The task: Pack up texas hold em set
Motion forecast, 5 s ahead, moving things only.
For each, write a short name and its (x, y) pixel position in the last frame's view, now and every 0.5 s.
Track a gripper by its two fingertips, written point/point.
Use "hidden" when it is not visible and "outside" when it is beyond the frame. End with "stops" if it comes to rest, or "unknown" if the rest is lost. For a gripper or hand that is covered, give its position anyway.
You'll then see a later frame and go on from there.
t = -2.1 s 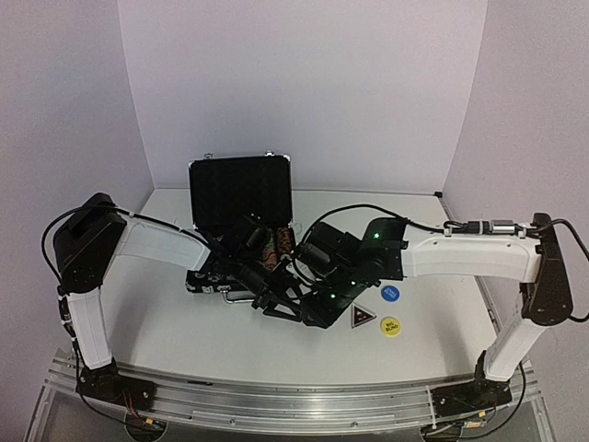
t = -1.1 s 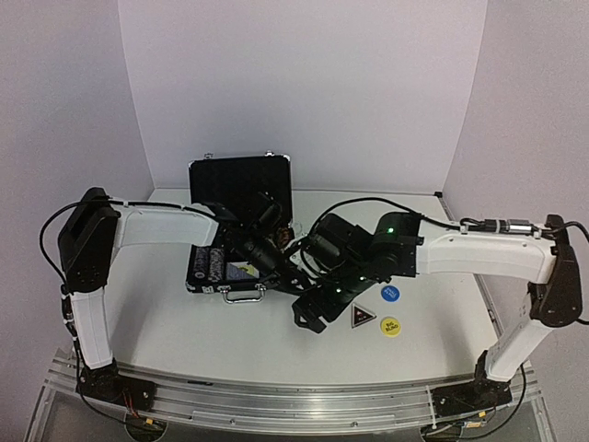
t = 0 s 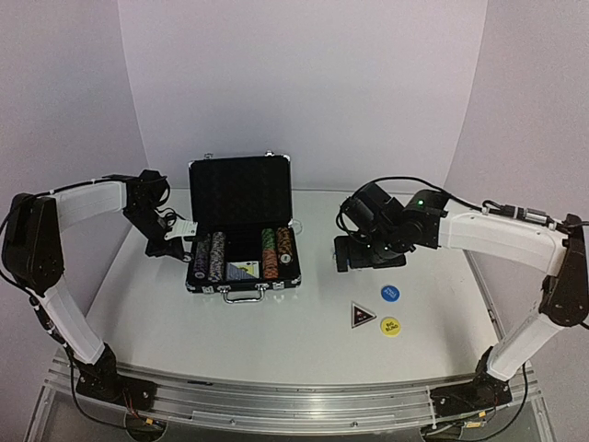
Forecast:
purple poker chip: (187, 258) (191, 269) (197, 274) stops
robot's left gripper: (183, 255)/(183, 257) (187, 267)/(186, 269) (193, 271)/(193, 273) (195, 274)/(195, 275) (197, 272)/(196, 278) (198, 268)/(197, 273) (200, 235)/(197, 266) (184, 186)/(211, 194) (160, 275)/(190, 261) (167, 293)/(197, 279) (168, 295)/(198, 282)
robot's right gripper: (338, 260)/(378, 257) (334, 260)/(374, 260) (335, 261)/(375, 262) (336, 261)/(377, 262) (337, 263)/(378, 264) (337, 263)/(378, 264) (337, 264)/(377, 264) (333, 267)/(373, 263) (328, 275)/(366, 267) (331, 284)/(368, 275) (332, 286)/(369, 277)

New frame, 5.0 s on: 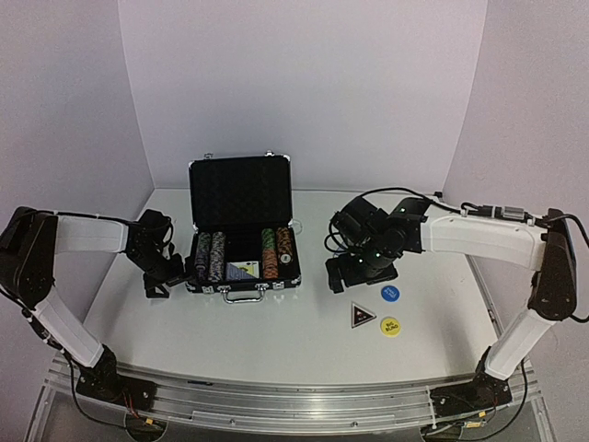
blue card deck box: (352, 256) (352, 256) (352, 256) (352, 256) (352, 256) (352, 256) (352, 256) (352, 256) (352, 256) (352, 258) (347, 268)
robot's left gripper: (168, 295)/(198, 282) (169, 292)/(200, 281) (174, 282)/(205, 272) (177, 276)/(207, 267) (174, 269)/(204, 259) (163, 283)/(195, 272) (166, 278)/(197, 265) (170, 270)/(199, 256) (174, 273)/(201, 258) (173, 274)/(201, 259) (197, 246)/(223, 232)
robot's right gripper: (331, 285)/(369, 277) (334, 288)/(372, 280) (336, 289)/(374, 280) (336, 289)/(373, 280) (337, 290)/(374, 282) (338, 291)/(376, 282) (352, 295)/(390, 290) (348, 312)/(383, 306) (345, 256)/(369, 245) (343, 261)/(354, 251) (340, 272)/(350, 261)

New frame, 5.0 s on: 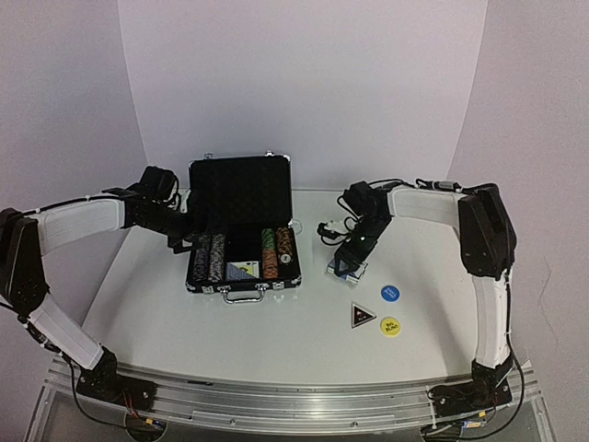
blue card deck box: (347, 269) (310, 273) (299, 273) (292, 269) (265, 247) (240, 236) (243, 239) (244, 242) stops
robot's left gripper: (203, 246)/(228, 231) (262, 260)/(279, 246) (270, 274)/(281, 258) (281, 271)/(282, 270) (238, 242)/(240, 239) (229, 245)/(233, 241) (234, 244)/(238, 241) (231, 249)/(241, 242) (226, 246)/(242, 237) (222, 240)/(240, 233) (229, 241)/(245, 235)
robot's right gripper: (338, 273)/(347, 261) (291, 286)/(297, 265) (288, 280)/(295, 259) (286, 277)/(293, 255) (292, 254)/(313, 227) (313, 255)/(342, 234) (317, 253)/(346, 233) (321, 254)/(351, 234) stops

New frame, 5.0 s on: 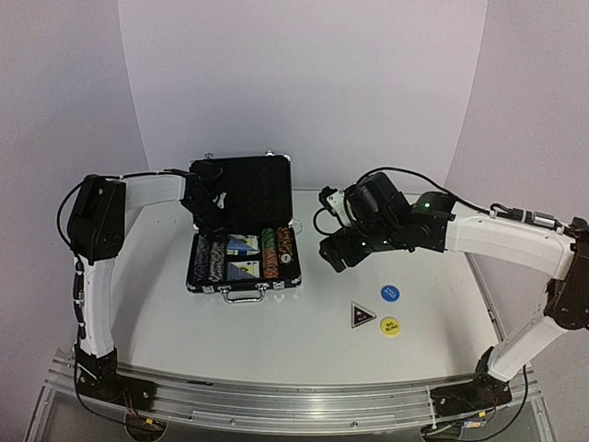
robot's left gripper: (229, 241)/(245, 235) (227, 242)/(244, 236) (226, 248)/(241, 243) (229, 250)/(240, 246) (229, 251)/(235, 250) (228, 250)/(236, 250) (231, 239)/(244, 238) (237, 236)/(250, 234) (237, 244)/(254, 241) (227, 224)/(257, 216) (211, 244)/(242, 236)
robot's right gripper: (322, 253)/(351, 232) (322, 253)/(351, 232) (322, 254)/(351, 233) (327, 260)/(356, 239) (329, 259)/(359, 239) (330, 260)/(361, 241) (333, 253)/(366, 237) (346, 256)/(383, 244) (351, 279)/(388, 270) (346, 322)/(377, 307) (350, 322)/(380, 314)

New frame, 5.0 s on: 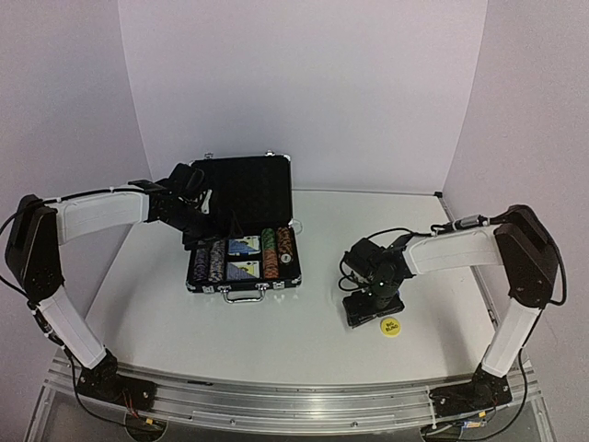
black triangular all-in marker: (361, 316) (361, 316) (361, 317) (345, 301) (318, 294) (310, 293) (297, 284) (254, 256) (239, 247) stops
robot's left gripper: (211, 245)/(242, 236) (211, 244)/(243, 235) (211, 249)/(242, 240) (239, 256)/(262, 243) (287, 293)/(304, 281) (296, 293)/(304, 286) (298, 284)/(299, 283) (236, 245)/(237, 244) (228, 246)/(240, 236) (211, 236)/(237, 220) (219, 227)/(247, 212)
robot's right gripper: (350, 322)/(380, 314) (350, 321)/(375, 318) (351, 320)/(373, 318) (339, 306)/(361, 299) (310, 298)/(328, 287) (306, 296)/(323, 285) (303, 295)/(333, 279) (372, 279)/(407, 278) (381, 290)/(415, 290) (376, 294)/(402, 294) (381, 293)/(396, 293)

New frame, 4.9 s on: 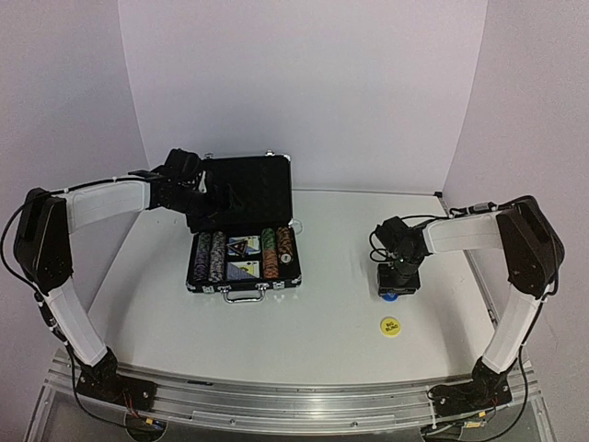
blue small blind button: (389, 293) (357, 292) (319, 286) (317, 286) (296, 275) (249, 265) (244, 267) stops
yellow big blind button: (390, 327) (390, 327) (390, 327) (390, 327) (390, 327) (390, 327) (390, 327) (391, 327) (364, 317) (337, 306) (331, 305)
robot's left gripper: (215, 225)/(243, 209) (273, 255)/(295, 239) (304, 285)/(318, 271) (309, 286)/(314, 279) (299, 278)/(300, 278) (240, 261)/(241, 261) (226, 269)/(242, 261) (219, 249)/(245, 235) (263, 263)/(285, 249) (308, 295)/(321, 281) (315, 307)/(324, 296)
robot's right gripper: (381, 293)/(396, 293) (351, 292)/(366, 289) (313, 289)/(326, 281) (311, 286)/(324, 278) (316, 292)/(347, 276) (378, 302)/(412, 301) (382, 321)/(410, 320) (383, 325)/(398, 325) (366, 322)/(382, 320) (328, 308)/(341, 301) (323, 307)/(335, 299)

